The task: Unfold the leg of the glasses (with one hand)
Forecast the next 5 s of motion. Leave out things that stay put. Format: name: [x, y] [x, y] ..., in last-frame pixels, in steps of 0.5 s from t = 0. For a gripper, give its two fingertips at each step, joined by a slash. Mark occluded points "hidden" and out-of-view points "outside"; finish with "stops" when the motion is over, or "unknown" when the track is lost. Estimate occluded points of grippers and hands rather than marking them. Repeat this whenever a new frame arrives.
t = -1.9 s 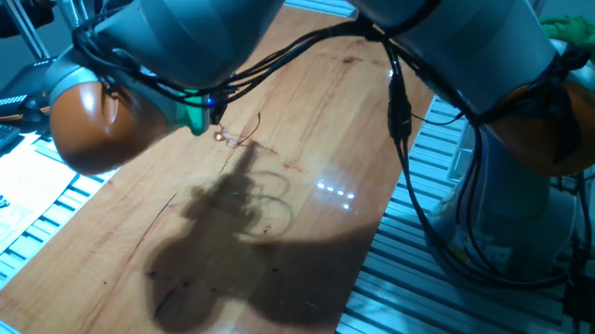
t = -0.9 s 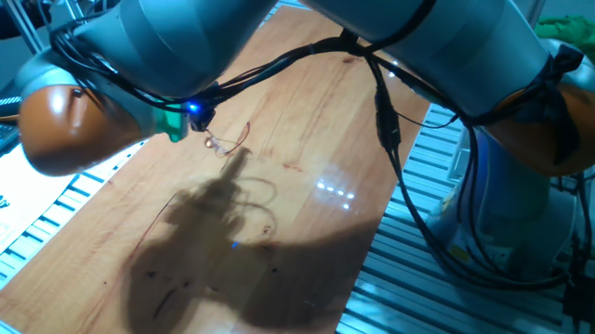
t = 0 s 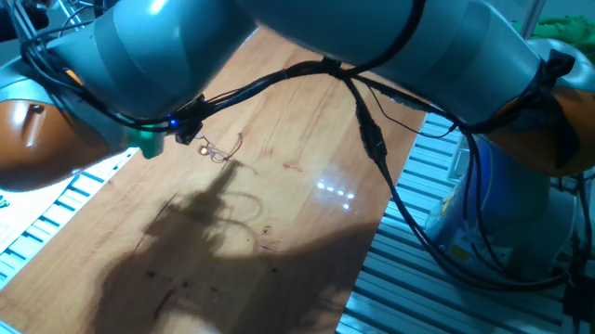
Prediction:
thin-framed glasses: [216, 149] [210, 154] [206, 156] [200, 155] [194, 155] stops
gripper: [210, 105]/[210, 104] [206, 121]/[206, 119] [205, 125]/[206, 121] [201, 128]/[202, 124] [206, 110]/[206, 109] [217, 101]/[217, 101] [222, 105]/[222, 105] [225, 110]/[225, 110] [219, 114]/[219, 114] [218, 116]/[218, 116] [212, 118]/[212, 118]

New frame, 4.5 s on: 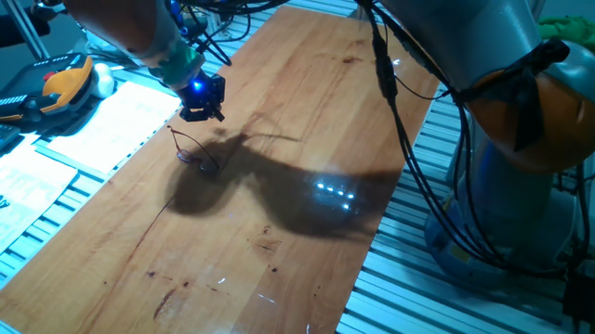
thin-framed glasses: [192, 154] [192, 154] [192, 154] [192, 155] [192, 157] [189, 159] [183, 163] [181, 167] [179, 171] stops
gripper: [218, 116]/[218, 116] [212, 118]/[212, 118] [209, 120]/[209, 120] [202, 127]/[202, 127] [199, 136]/[199, 136] [194, 147]/[194, 147] [188, 156]/[188, 156] stops

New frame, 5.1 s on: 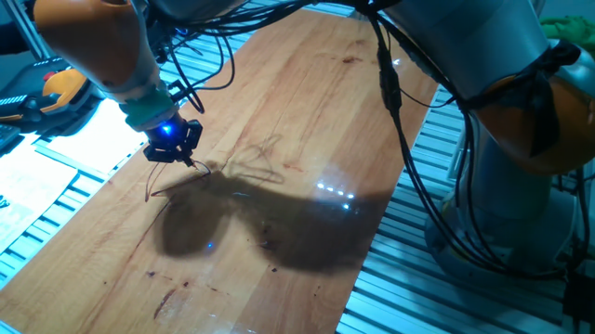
gripper: [187, 159]/[187, 159] [186, 157]/[186, 157] [186, 157]/[186, 157] [185, 157]/[185, 157] [185, 157]/[185, 157] [185, 157]/[185, 157] [183, 159]/[183, 159] [171, 166]/[171, 166] [164, 172]/[164, 172] [162, 175]/[162, 175] [170, 184]/[170, 184]

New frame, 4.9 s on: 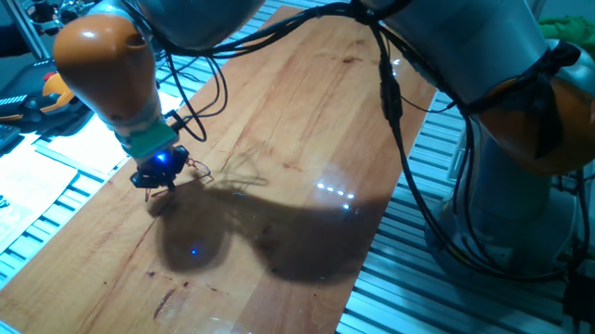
thin-framed glasses: [178, 173] [180, 176] [183, 178] [185, 181] stops
gripper: [167, 182]/[167, 182] [177, 187]/[177, 187] [187, 190]/[187, 190] [202, 186]/[202, 186] [206, 181]/[206, 181] [204, 178]/[204, 178] [194, 162]/[194, 162] [189, 140]/[189, 140] [186, 116]/[186, 116] [193, 109]/[193, 109] [192, 109]/[192, 109]

